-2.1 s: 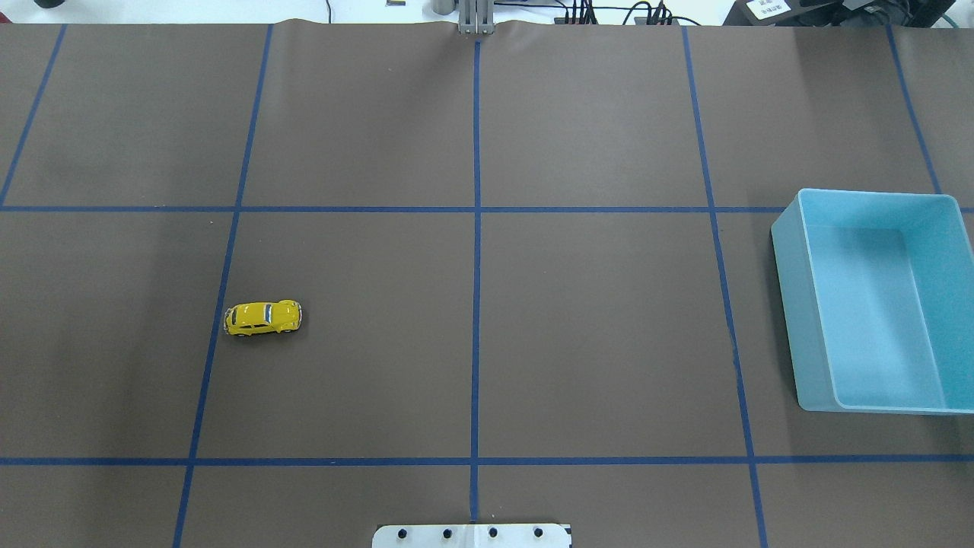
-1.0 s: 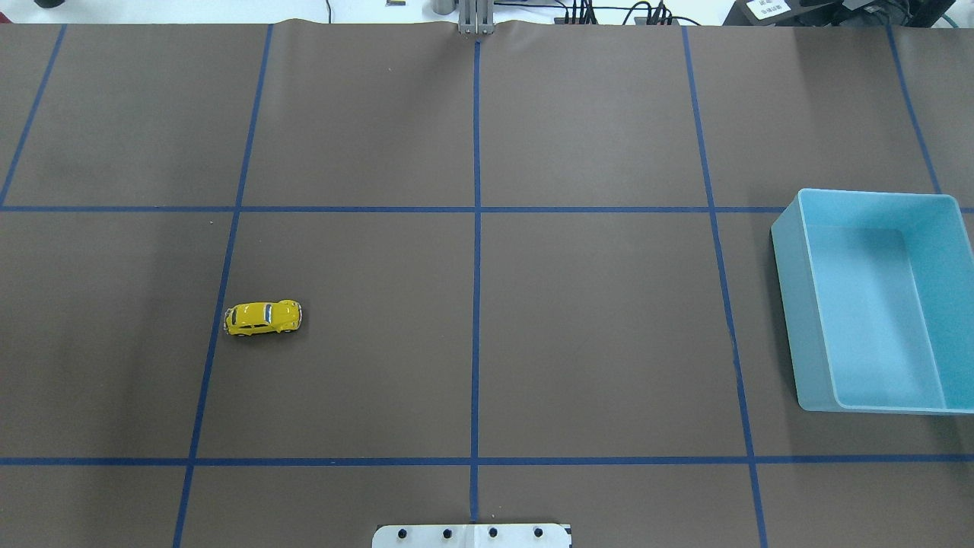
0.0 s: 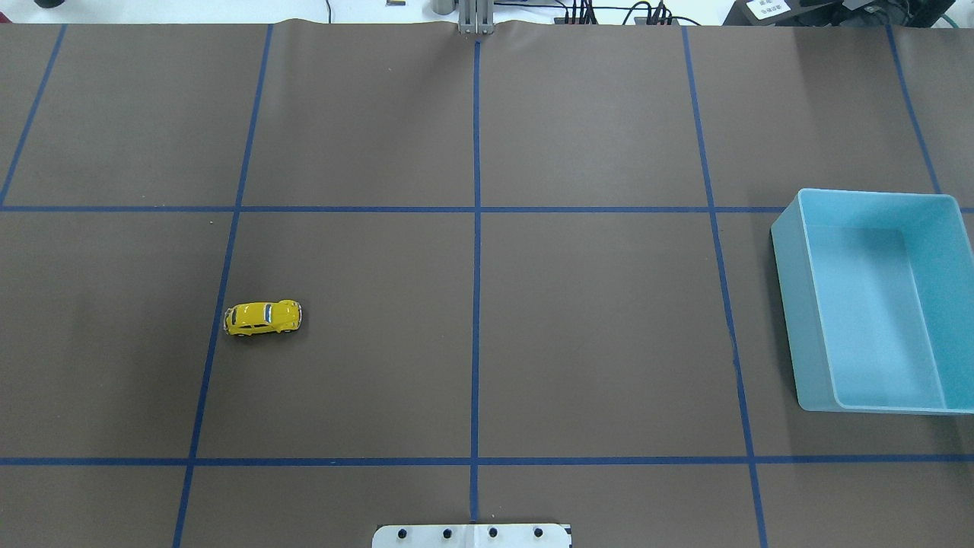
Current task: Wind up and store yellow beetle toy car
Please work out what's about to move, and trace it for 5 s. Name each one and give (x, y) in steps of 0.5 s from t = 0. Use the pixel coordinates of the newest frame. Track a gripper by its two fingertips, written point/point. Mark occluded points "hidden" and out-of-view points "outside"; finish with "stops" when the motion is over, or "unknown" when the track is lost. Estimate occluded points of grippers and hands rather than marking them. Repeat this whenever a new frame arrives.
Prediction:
robot's left gripper: outside (4, 176)/(48, 198) (138, 210)/(165, 248) (211, 237)/(228, 286) (258, 271)/(261, 330) (268, 290)/(260, 350) (280, 289)/(276, 346) (278, 287)/(280, 342) (281, 290)/(284, 343) (288, 292)/(291, 338) (290, 299)/(292, 333)

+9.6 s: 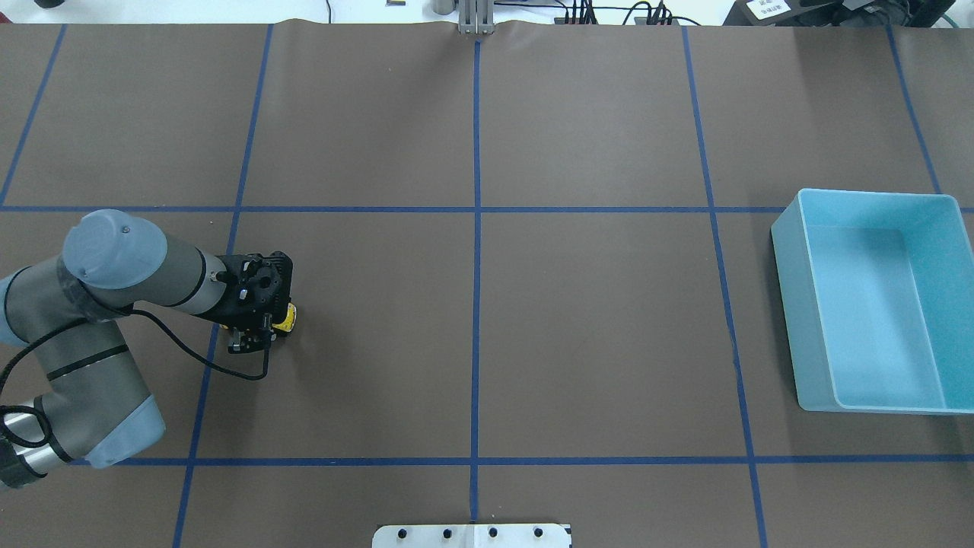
yellow beetle toy car: (259, 317) (251, 318) (245, 318) (239, 319) (236, 321) (227, 322) (214, 322) (271, 326) (379, 333) (505, 339) (603, 344)
robot's left gripper: (288, 303)/(284, 333) (281, 304)/(278, 334) (275, 304)/(271, 334) (269, 306)/(265, 336) (265, 308)/(261, 338) (261, 307)/(257, 337) (246, 310)/(242, 339) (238, 306)/(232, 343) (232, 291)/(224, 346) (219, 277)/(212, 333) (179, 240)/(178, 295)

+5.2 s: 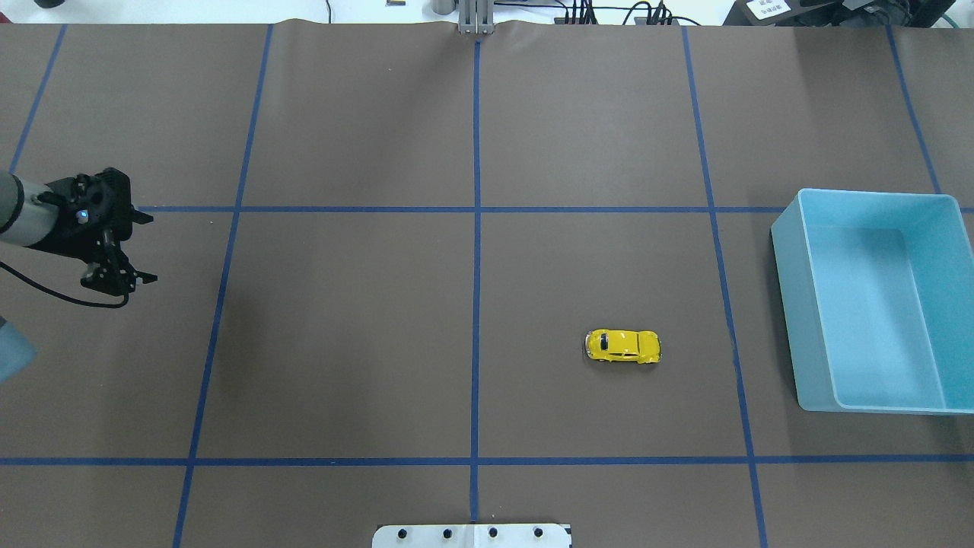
robot's left gripper: (151, 223)/(154, 277) (25, 178)/(46, 227) outside outside outside outside stops
robot's right gripper: outside outside outside (864, 199)/(907, 162) (734, 290)/(757, 238) (673, 337)/(689, 280) (644, 368)/(657, 311) (631, 373)/(643, 317) (623, 370)/(632, 314) (620, 372)/(628, 316) (617, 377)/(625, 323)

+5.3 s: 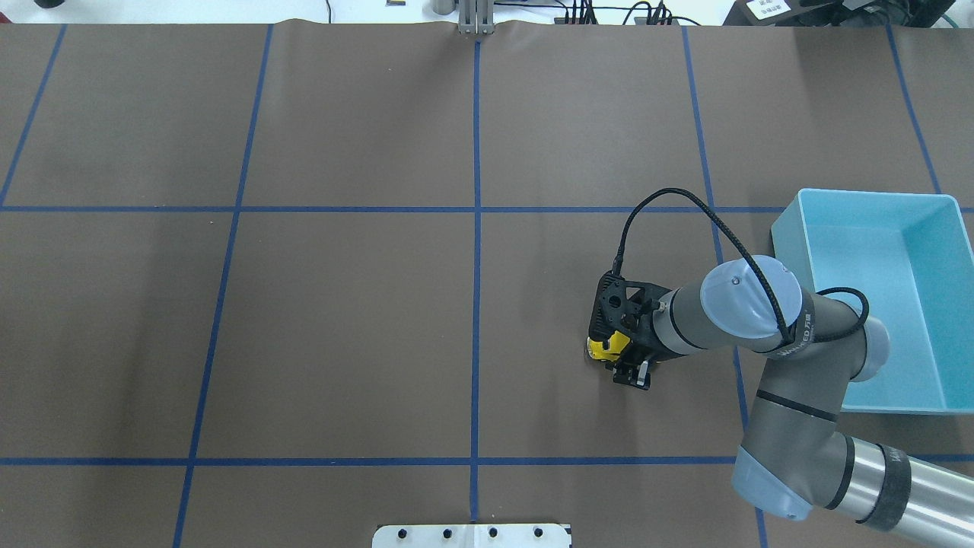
yellow beetle toy car: (624, 349) (612, 355) (641, 296) (716, 270) (830, 285) (907, 299) (923, 303) (896, 288) (882, 304) (868, 310) (864, 311)
robot's right gripper: (614, 376)/(622, 329) (601, 373)/(607, 345) (614, 310)/(623, 282) (696, 281)/(702, 251) (824, 303)/(823, 269) (923, 320)/(914, 287) (939, 325)/(928, 297) (898, 305)/(890, 278) (885, 320)/(877, 294) (876, 325)/(864, 287) (898, 340)/(888, 284)

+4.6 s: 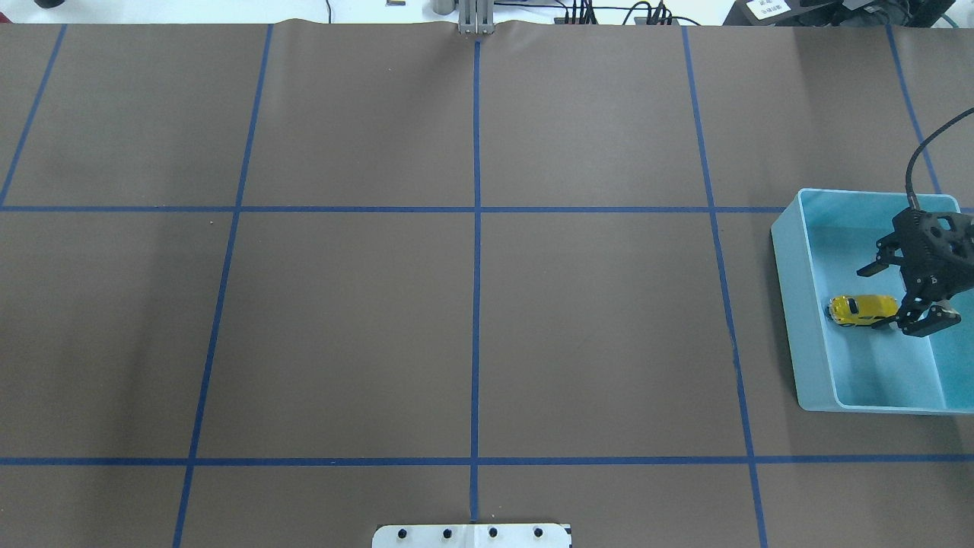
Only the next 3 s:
robot's right gripper: (877, 327)/(864, 282) (908, 337)/(902, 282) outside outside outside outside outside

